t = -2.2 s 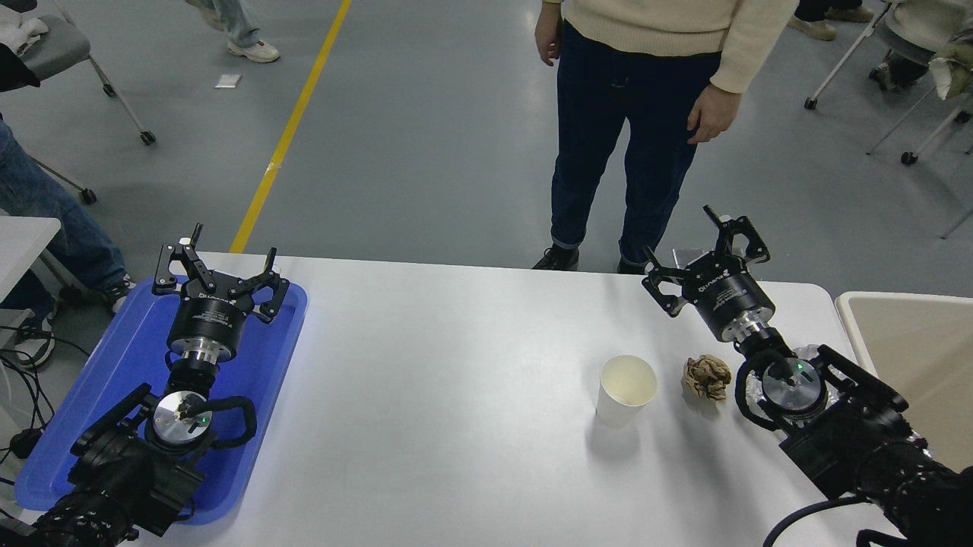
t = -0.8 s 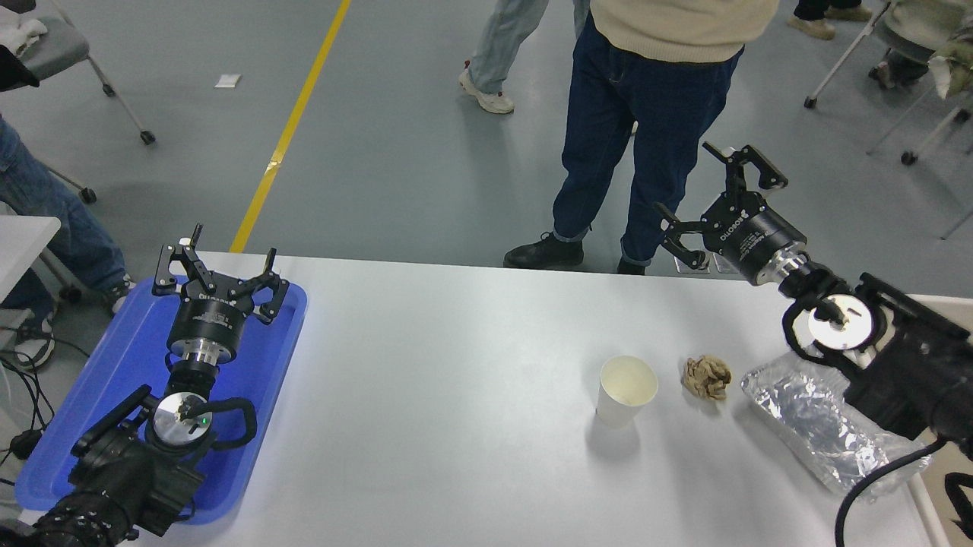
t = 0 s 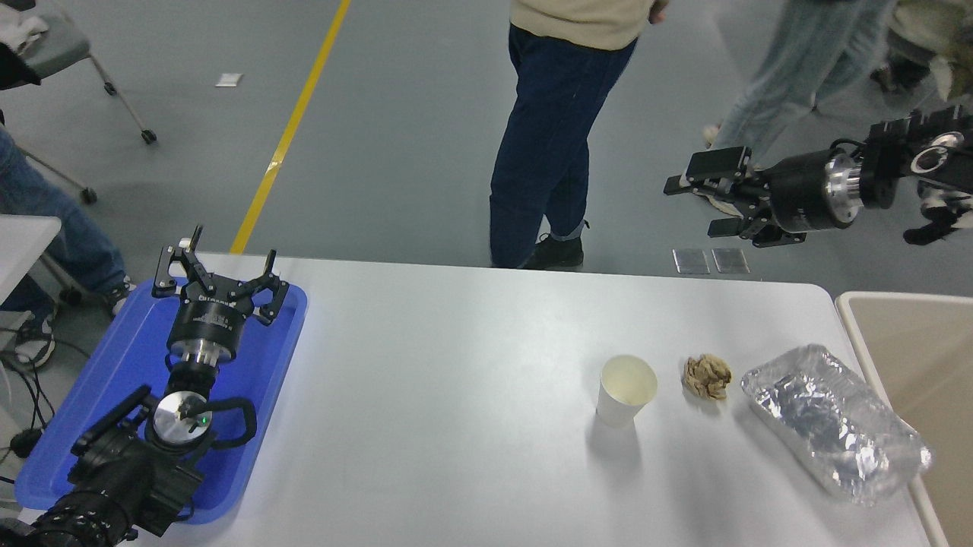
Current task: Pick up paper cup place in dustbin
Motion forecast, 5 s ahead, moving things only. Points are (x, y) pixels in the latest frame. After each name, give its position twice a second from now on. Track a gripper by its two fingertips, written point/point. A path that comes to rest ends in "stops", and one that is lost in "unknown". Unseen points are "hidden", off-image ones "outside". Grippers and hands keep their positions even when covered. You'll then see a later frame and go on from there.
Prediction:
white paper cup: (625, 391) (625, 391) (625, 391) (625, 391) (625, 391) (625, 391) (625, 391) (624, 391) (638, 377) (678, 339) (729, 283)
robot's right gripper: (669, 182)/(707, 224) (674, 280)/(734, 288) (693, 316)/(759, 307) (725, 328)/(799, 324) (693, 325)/(764, 323) (634, 336)/(695, 334) (624, 371)/(680, 370) (642, 389)/(660, 389) (655, 383)/(655, 383) (705, 336)/(705, 336) (761, 274)/(761, 274)

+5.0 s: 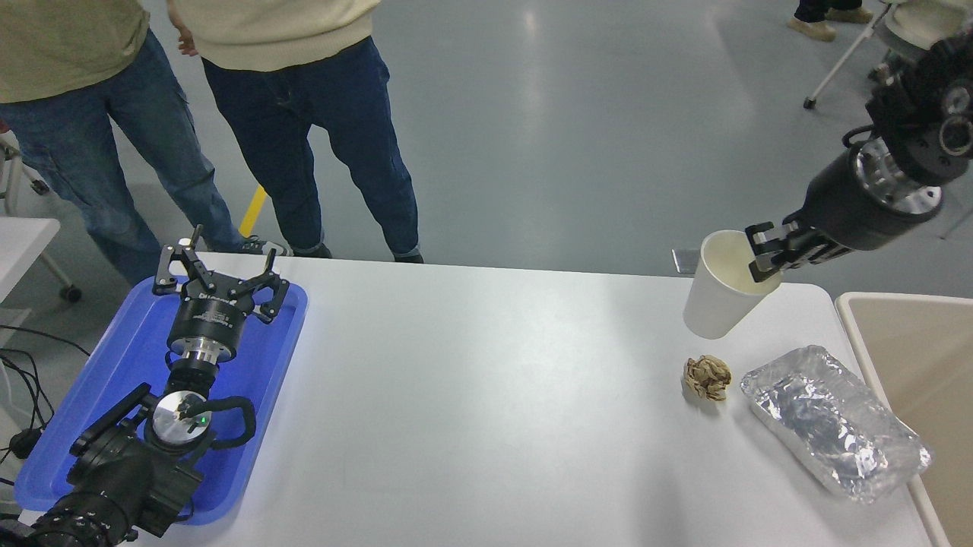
white paper cup: (728, 284) (771, 265) (876, 249) hidden hidden hidden hidden hidden hidden hidden hidden
robot's right gripper: (758, 278)/(758, 278) (786, 255)/(786, 255) (944, 240)/(944, 240) outside outside outside outside (943, 269)/outside (853, 206)/(896, 247) (760, 245)/(825, 251) (704, 293)/(779, 292)

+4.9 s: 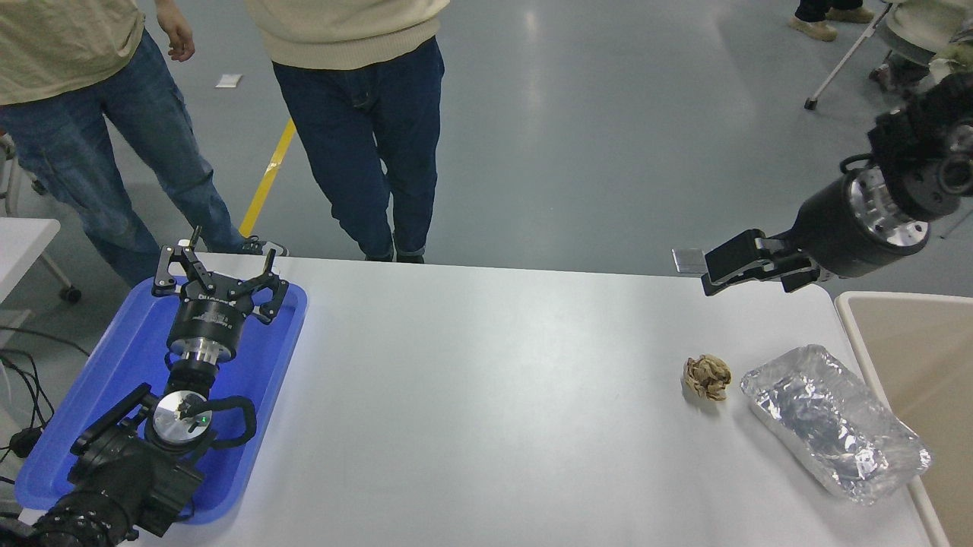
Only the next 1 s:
robot's right gripper: (716, 283)/(788, 279) (669, 325)/(749, 332) (709, 339)/(795, 345)

